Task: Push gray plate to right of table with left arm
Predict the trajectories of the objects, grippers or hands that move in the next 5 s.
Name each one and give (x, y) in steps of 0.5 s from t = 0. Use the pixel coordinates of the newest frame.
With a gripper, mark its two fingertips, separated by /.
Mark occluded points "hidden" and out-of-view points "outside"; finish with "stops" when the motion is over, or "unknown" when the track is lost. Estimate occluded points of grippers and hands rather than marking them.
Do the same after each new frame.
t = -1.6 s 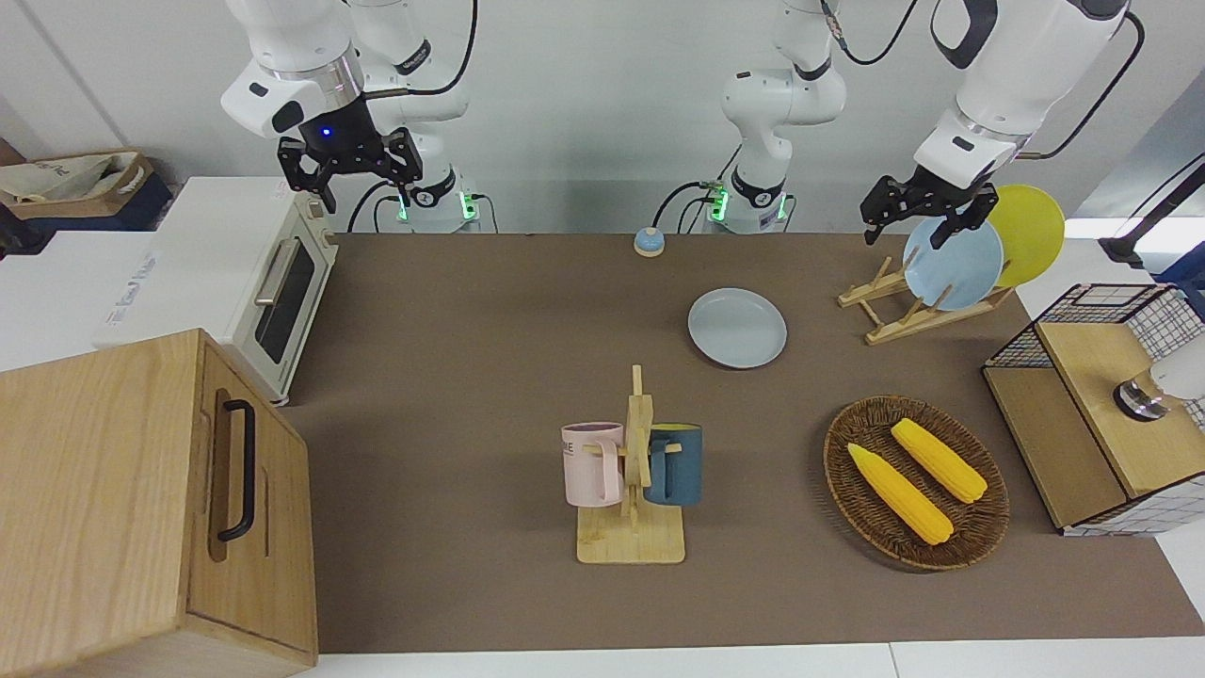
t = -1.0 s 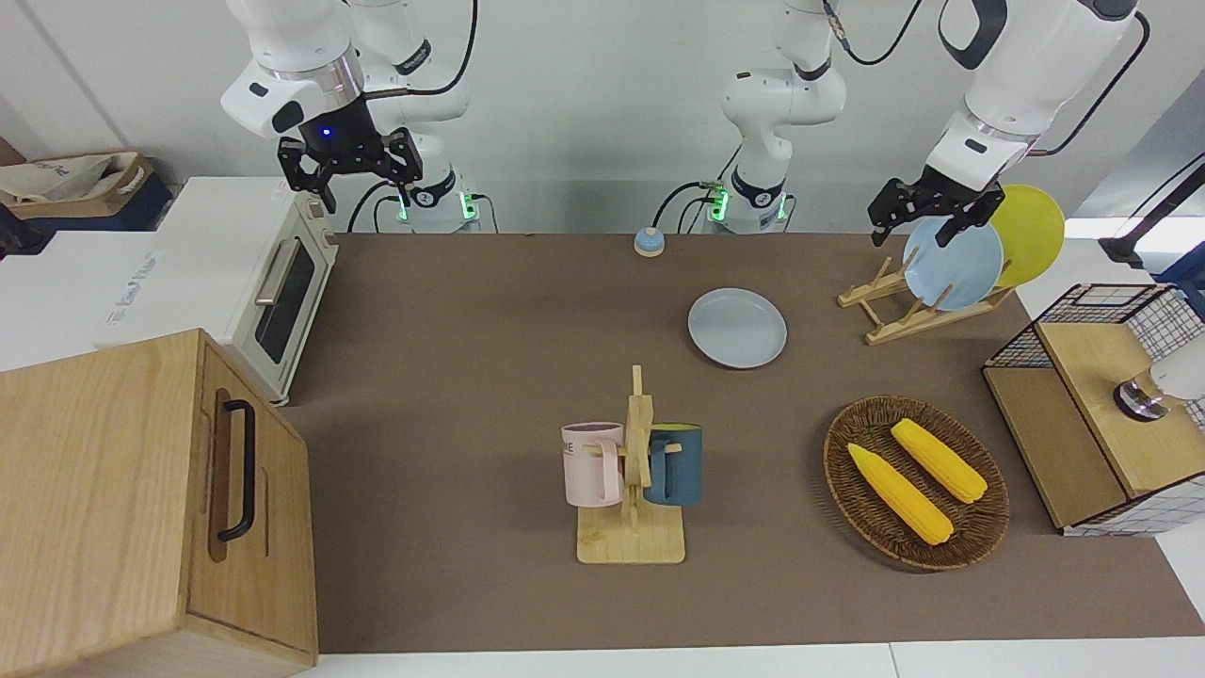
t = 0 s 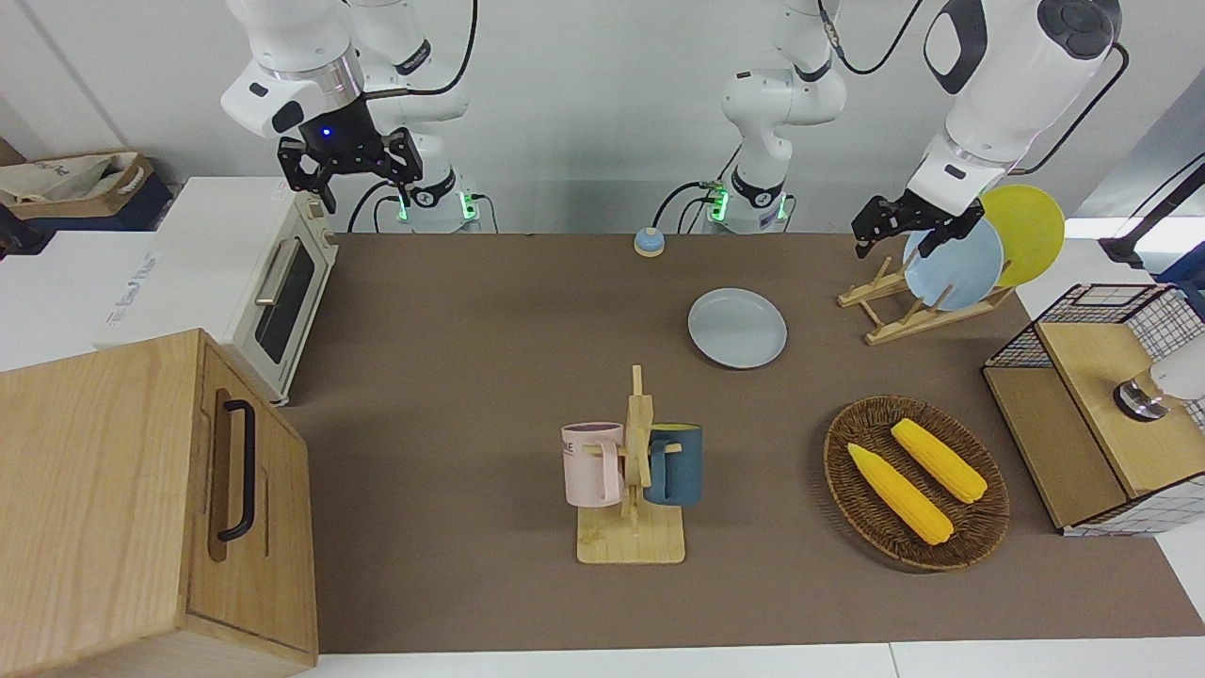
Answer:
robot's left gripper: (861, 254)/(919, 253) (848, 277)/(902, 274) (832, 279)/(885, 277) (825, 279)/(879, 278) (800, 298)/(851, 298) (788, 306)/(836, 305) (776, 310)/(822, 309) (767, 317)/(812, 317) (760, 325)/(803, 324) (756, 331)/(796, 329) (767, 334)/(781, 334)

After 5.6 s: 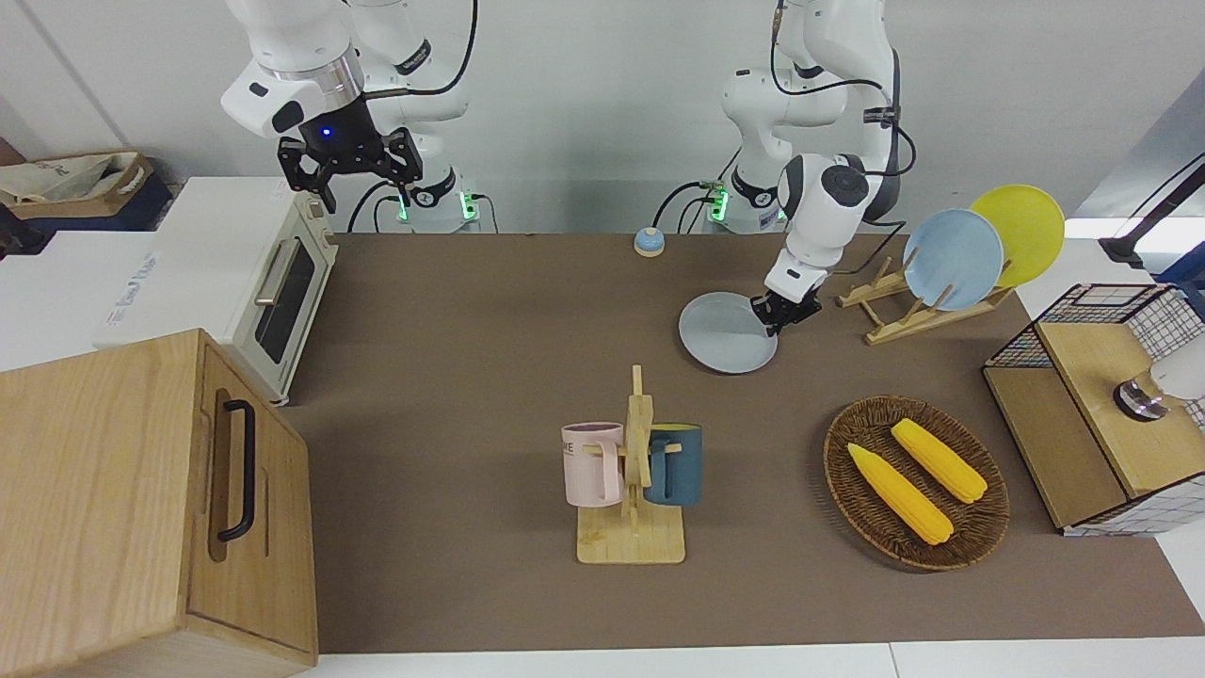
gray plate: (729, 331) (692, 334) (651, 332) (609, 334) (569, 335) (530, 338) (505, 339) (496, 341) stops
robot's left gripper: (770, 333)/(773, 333) (736, 329)/(737, 329) (693, 321)/(694, 320) (644, 317)/(646, 316) (606, 314)/(607, 313) (565, 316)/(566, 315) (538, 314)/(540, 313) (527, 322)/(536, 315) (518, 329)/(550, 305) (546, 331)/(583, 304) (602, 313)/(647, 290)

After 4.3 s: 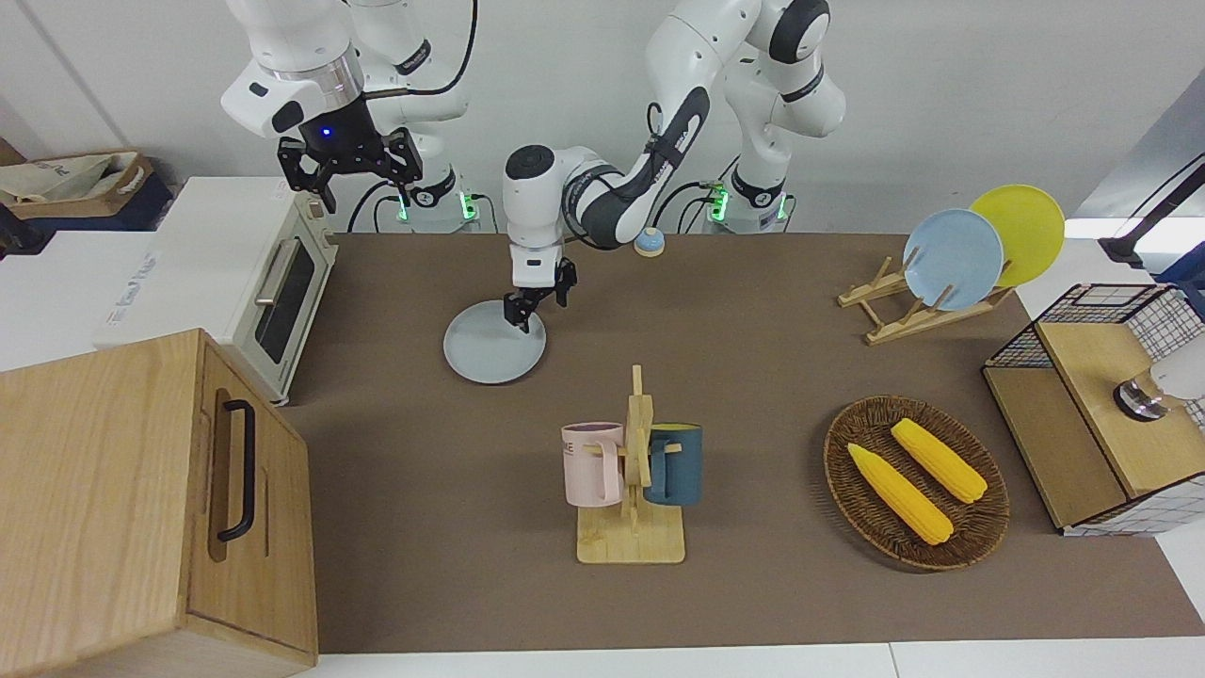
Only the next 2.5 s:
robot's left gripper: (529, 332)/(563, 307) (570, 321)/(611, 296) (653, 299)/(704, 282) (755, 279)/(813, 272) (858, 271)/(917, 269) (870, 272)/(928, 270)

